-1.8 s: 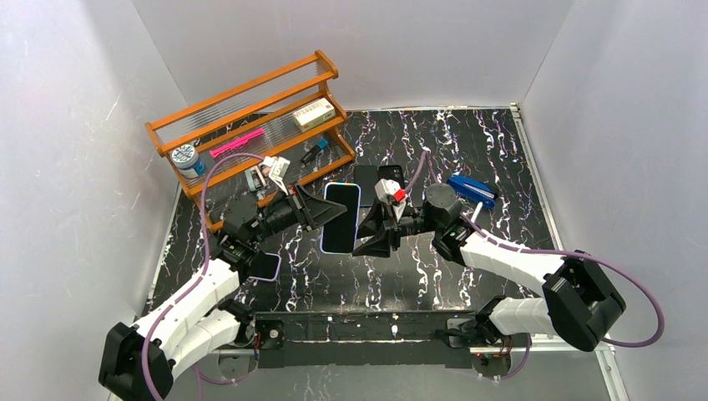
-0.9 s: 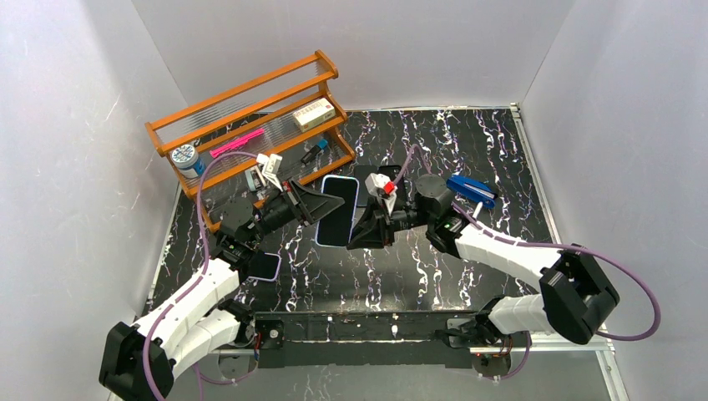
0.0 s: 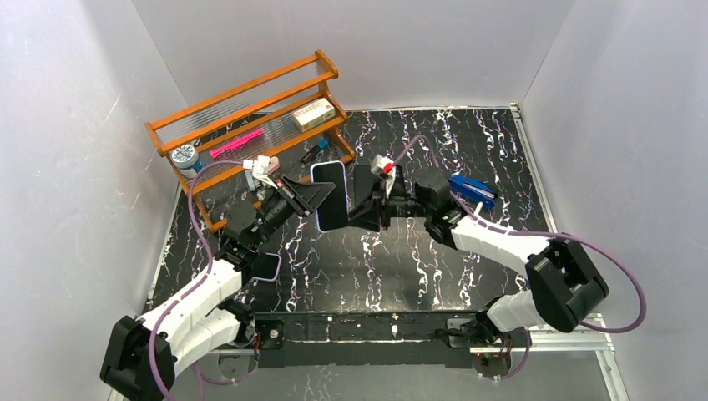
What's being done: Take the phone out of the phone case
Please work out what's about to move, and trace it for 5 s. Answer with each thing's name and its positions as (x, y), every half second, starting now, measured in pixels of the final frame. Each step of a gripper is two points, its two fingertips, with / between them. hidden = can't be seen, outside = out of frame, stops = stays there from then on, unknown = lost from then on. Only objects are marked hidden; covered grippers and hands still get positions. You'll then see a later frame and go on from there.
black phone: (330, 196) (331, 199) (332, 202) (336, 207) (346, 210) (345, 211) (337, 203) (334, 198) stops
light blue phone case: (330, 196) (331, 199) (332, 202) (336, 207) (346, 210) (345, 211) (337, 203) (334, 198) stops
robot's left gripper: (334, 184)/(335, 184) (332, 186)/(333, 186) (330, 187)/(330, 186) (337, 193)/(338, 193) (346, 191)/(350, 192) (349, 197)/(350, 198) (333, 187)/(334, 187) (326, 179)/(326, 179) stops
robot's right gripper: (347, 220)/(348, 214) (353, 236)/(359, 230) (344, 215)/(348, 209) (344, 207)/(344, 206) (354, 208)/(354, 208) (356, 210)/(355, 205) (362, 218)/(370, 208) (356, 220)/(358, 216) (352, 220)/(352, 218) (348, 223)/(348, 221) (342, 220)/(342, 220)

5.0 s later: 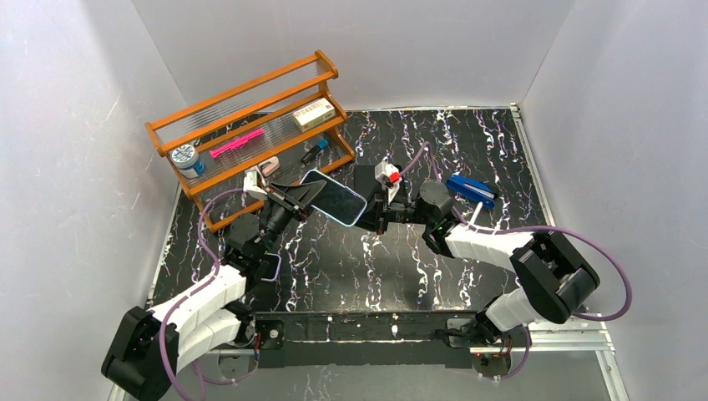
robot's right gripper: (342, 218)/(342, 218) (355, 231)/(357, 220) (352, 231)/(352, 221) (346, 225)/(346, 221) (346, 226)/(345, 222) (344, 230)/(344, 226) (341, 229)/(341, 226) (341, 232)/(341, 229) (359, 227)/(360, 219) (356, 225)/(356, 222) (354, 223)/(353, 221)

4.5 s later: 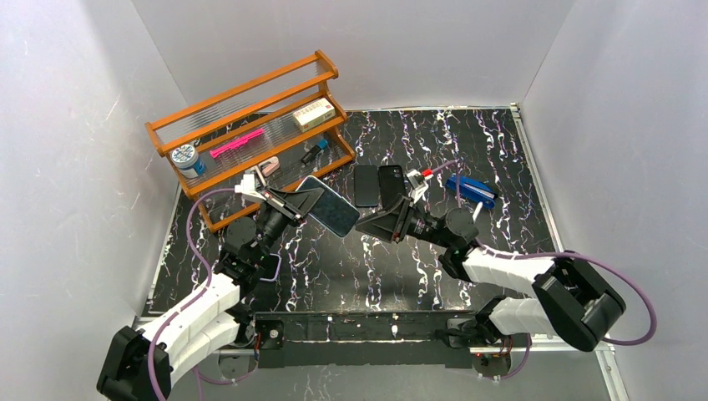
black phone: (329, 206) (328, 206) (326, 205) (327, 205) (328, 204) (329, 203) (338, 200) (347, 219) (350, 227) stops
light blue phone case: (329, 206) (328, 206) (326, 205) (327, 205) (328, 204) (329, 203) (337, 199) (346, 218) (348, 226) stops
robot's left gripper: (322, 190)/(322, 189) (321, 189)/(322, 188) (320, 188)/(320, 187) (320, 188)/(320, 187) (322, 188)/(322, 187) (326, 187)/(326, 186) (323, 194)/(326, 191) (315, 186)/(331, 184) (327, 200)/(341, 201) (331, 204)/(341, 204) (334, 204)/(341, 203)
robot's right gripper: (356, 225)/(356, 222) (354, 223)/(353, 221) (355, 225)/(355, 224) (357, 225)/(355, 223) (355, 224)/(354, 223) (346, 215)/(344, 214) (354, 206)/(354, 206) (363, 225)/(362, 225) stops

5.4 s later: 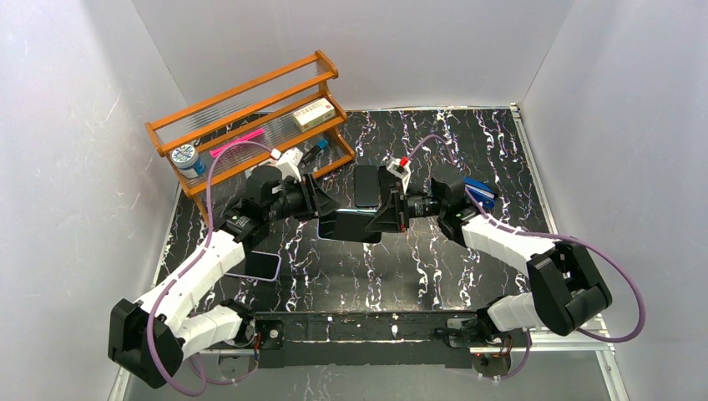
black phone: (350, 226) (346, 231) (351, 232) (353, 237) (351, 245) (349, 250) (357, 245) (363, 240) (365, 238) stops
light blue phone case: (348, 224) (307, 256) (300, 259) (299, 260) (299, 260) (299, 259) (300, 261) (301, 262) (301, 260) stops
robot's left gripper: (331, 206)/(338, 205) (321, 230)/(327, 229) (298, 221)/(321, 220) (324, 224)/(341, 233) (347, 240)/(352, 246) (350, 244)/(351, 245) (354, 234)/(355, 234) (362, 232)/(363, 232) (363, 228)/(367, 226) (341, 228)/(362, 220) (295, 225)/(321, 226)
robot's right gripper: (363, 228)/(363, 227) (359, 227)/(359, 226) (361, 229)/(361, 228) (363, 234)/(363, 233) (358, 239)/(358, 238) (360, 244)/(361, 230) (386, 212)/(407, 194) (394, 205)/(418, 191) (393, 204)/(416, 191) (393, 204)/(417, 191) (392, 212)/(416, 201)

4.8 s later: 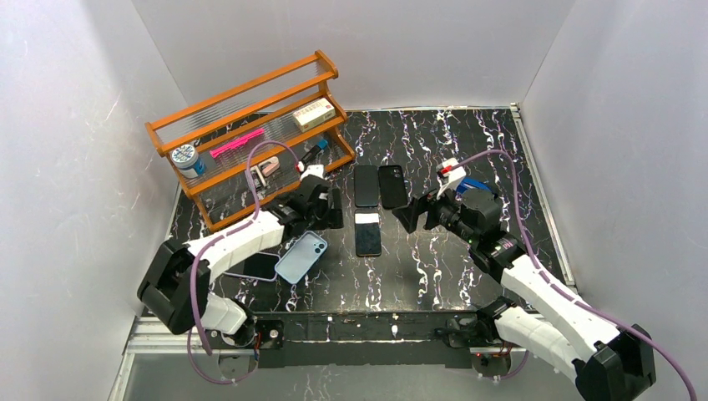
black phone: (367, 234) (367, 234) (367, 234) (367, 234) (367, 234) (367, 234) (369, 234) (374, 237) stops
light blue phone case: (301, 257) (307, 253) (314, 248) (321, 244) (330, 236) (333, 235) (372, 229) (401, 230) (406, 235) (406, 232) (403, 223)
robot's left gripper: (312, 220)/(339, 219) (287, 236)/(304, 238) (299, 244)/(300, 244) (307, 236)/(307, 236) (315, 229)/(315, 228) (316, 229)/(317, 228) (284, 231)/(309, 219) (248, 244)/(278, 226) stops
robot's right gripper: (393, 209)/(417, 198) (391, 214)/(414, 202) (388, 217)/(409, 205) (371, 235)/(388, 230) (349, 242)/(364, 237) (341, 237)/(342, 236) (375, 233)/(375, 233) (410, 233)/(410, 233) (419, 239)/(419, 239) (409, 249)/(409, 249) (410, 226)/(410, 226)

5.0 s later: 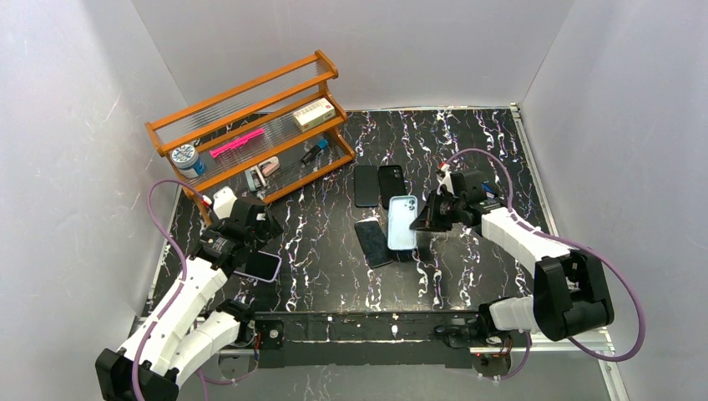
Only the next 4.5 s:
phone in lavender case: (252, 264) (252, 264) (252, 264) (252, 264) (252, 264) (252, 264) (256, 259) (281, 248) (303, 241) (313, 241)
robot's left gripper: (244, 246)/(272, 226) (238, 253)/(266, 231) (233, 260)/(259, 235) (234, 270)/(257, 243) (241, 279)/(259, 251) (243, 279)/(260, 251) (246, 269)/(259, 249) (269, 253)/(287, 236) (300, 246)/(315, 230) (308, 247)/(322, 232)
robot's right gripper: (413, 227)/(413, 227) (419, 239)/(419, 239) (409, 236)/(415, 238) (408, 219)/(431, 222) (415, 213)/(439, 214) (412, 214)/(436, 214) (409, 215)/(431, 214) (376, 231)/(393, 226) (337, 254)/(354, 248) (322, 247)/(327, 245)

